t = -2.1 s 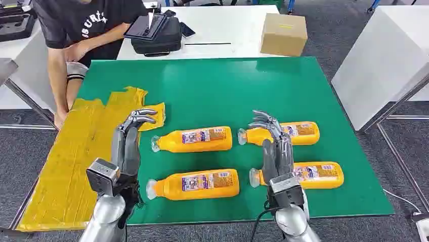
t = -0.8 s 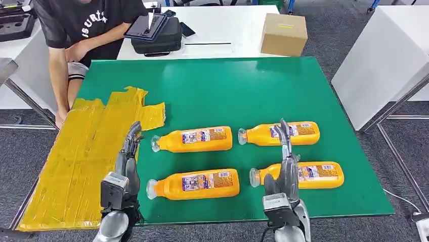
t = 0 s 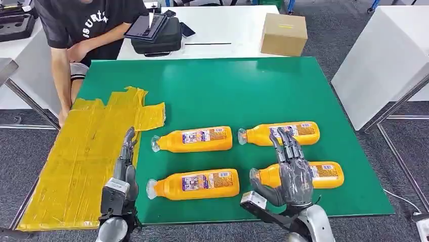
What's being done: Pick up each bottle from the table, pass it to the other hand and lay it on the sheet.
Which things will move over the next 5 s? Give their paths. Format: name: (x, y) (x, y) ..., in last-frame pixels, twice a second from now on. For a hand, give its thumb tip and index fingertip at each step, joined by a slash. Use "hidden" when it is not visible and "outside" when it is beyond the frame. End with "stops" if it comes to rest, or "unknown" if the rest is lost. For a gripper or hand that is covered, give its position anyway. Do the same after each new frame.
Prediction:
right robot hand: (253, 176)/(271, 134) (271, 180)/(284, 139) (290, 184)/(297, 144) (305, 188)/(308, 148) (317, 192)/(318, 152) (330, 196)/(328, 156) (328, 195)/(324, 157) (317, 192)/(311, 158) (314, 191)/(309, 157) (316, 190)/(313, 156) (316, 189)/(314, 156)

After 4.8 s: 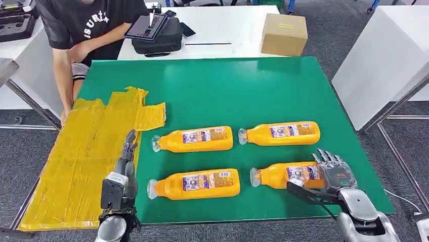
orange juice bottle: (298, 175) (298, 174) (292, 168) (278, 152) (279, 140) (248, 131) (235, 123) (221, 119) (207, 115) (192, 113) (177, 117)
left robot hand: (131, 162)/(133, 130) (131, 162)/(133, 130) (129, 163)/(131, 131) (127, 164)/(128, 132) (127, 164)/(127, 132) (141, 150)/(143, 110) (158, 137)/(164, 92) (171, 136)/(166, 90) (185, 135)/(169, 88) (195, 133)/(170, 85) (193, 130)/(167, 78)
right robot hand: (316, 189)/(313, 154) (315, 189)/(314, 160) (309, 184)/(309, 154) (294, 170)/(298, 135) (288, 161)/(300, 121) (243, 152)/(260, 118) (228, 143)/(249, 118) (216, 142)/(235, 114) (205, 141)/(221, 111) (194, 141)/(206, 109) (185, 143)/(193, 110)

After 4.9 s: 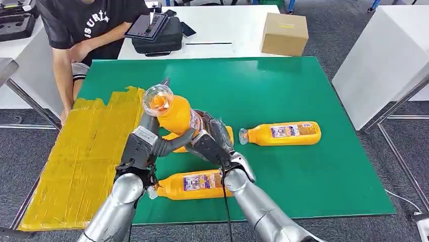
orange juice bottle: (178, 116) (172, 119) (165, 119) (164, 120) (163, 120) (152, 119) (128, 118) (99, 119) (80, 126) (70, 134) (70, 138)
left robot hand: (194, 130)/(168, 78) (192, 132)/(166, 79) (187, 132)/(161, 82) (185, 131)/(165, 89) (184, 131)/(169, 97) (171, 128)/(158, 99) (149, 124)/(136, 102) (119, 124)/(94, 102) (101, 132)/(78, 107) (92, 138)/(72, 111) (94, 140)/(70, 113)
right robot hand: (186, 143)/(194, 110) (182, 144)/(188, 110) (178, 146)/(185, 111) (178, 146)/(184, 112) (178, 146)/(184, 112) (185, 142)/(201, 96) (204, 145)/(230, 97) (223, 158)/(253, 113) (230, 161)/(260, 118) stops

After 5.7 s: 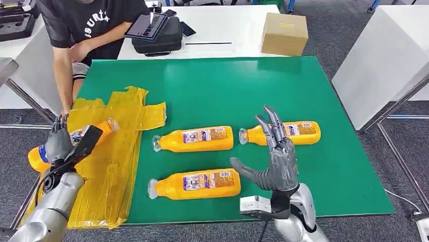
orange juice bottle: (71, 145) (71, 145) (71, 145) (71, 145) (72, 144) (81, 130) (102, 99) stops
left robot hand: (95, 143)/(67, 114) (113, 141)/(86, 115) (131, 142)/(105, 116) (139, 149)/(115, 122) (140, 151)/(117, 124) (140, 154)/(118, 127) (139, 156)/(116, 130) (141, 151)/(118, 125) (142, 151)/(119, 125) (141, 151)/(118, 125) (138, 151)/(114, 124)
right robot hand: (231, 160)/(257, 116) (235, 168)/(248, 124) (250, 169)/(251, 127) (286, 153)/(282, 116) (291, 150)/(283, 116) (292, 148)/(284, 117) (295, 147)/(289, 121) (299, 157)/(293, 125) (297, 158)/(291, 127) (294, 157)/(289, 127) (291, 153)/(289, 126)
human hand on the left: (70, 122)/(64, 130) (70, 122)/(64, 130) (70, 122)/(64, 130) (62, 124)/(53, 132) (60, 134)/(46, 141) (80, 128)/(70, 137) (97, 89)/(96, 102) (98, 28)/(95, 36) (105, 1)/(98, 0) (106, 4)/(101, 4) (113, 14)/(116, 22)

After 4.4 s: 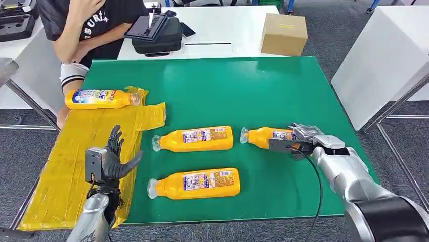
orange juice bottle: (281, 140) (280, 140) (271, 123) (263, 106) (245, 104) (207, 115) (191, 117) (181, 116) (173, 115) (171, 115) (167, 118)
left robot hand: (142, 151)/(119, 125) (139, 150)/(115, 124) (135, 152)/(110, 126) (132, 154)/(105, 129) (132, 155)/(106, 130) (158, 148)/(134, 110) (169, 143)/(143, 106) (176, 140)/(146, 108) (181, 138)/(149, 109) (181, 140)/(149, 108) (180, 141)/(151, 105)
right robot hand: (295, 157)/(289, 126) (292, 156)/(290, 129) (284, 144)/(285, 114) (275, 133)/(280, 99) (247, 129)/(263, 99) (210, 139)/(224, 109) (196, 141)/(209, 110) (188, 141)/(200, 108) (180, 141)/(192, 107) (174, 141)/(189, 108) (169, 145)/(184, 110)
human hand on the left: (105, 1)/(97, 0) (113, 14)/(115, 22) (116, 15)/(119, 22) (120, 15)/(123, 22) stops

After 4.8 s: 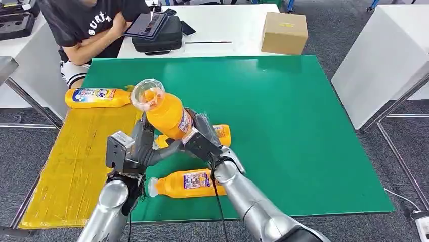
orange juice bottle: (170, 116) (164, 120) (158, 125) (156, 127) (158, 128) (158, 128) (156, 128) (120, 125) (84, 122) (73, 128) (93, 140)
left robot hand: (180, 141)/(149, 107) (179, 140)/(153, 101) (178, 139)/(158, 96) (178, 138)/(163, 99) (178, 138)/(168, 109) (179, 139)/(169, 110) (176, 138)/(167, 109) (139, 135)/(123, 107) (102, 132)/(80, 105) (94, 134)/(78, 107) (109, 148)/(104, 121)
right robot hand: (170, 142)/(186, 108) (168, 149)/(181, 114) (166, 156)/(176, 119) (166, 159)/(175, 121) (166, 160)/(176, 122) (165, 160)/(175, 119) (162, 158)/(166, 106) (189, 155)/(200, 105) (216, 151)/(235, 103) (227, 152)/(246, 105) (223, 155)/(239, 108)

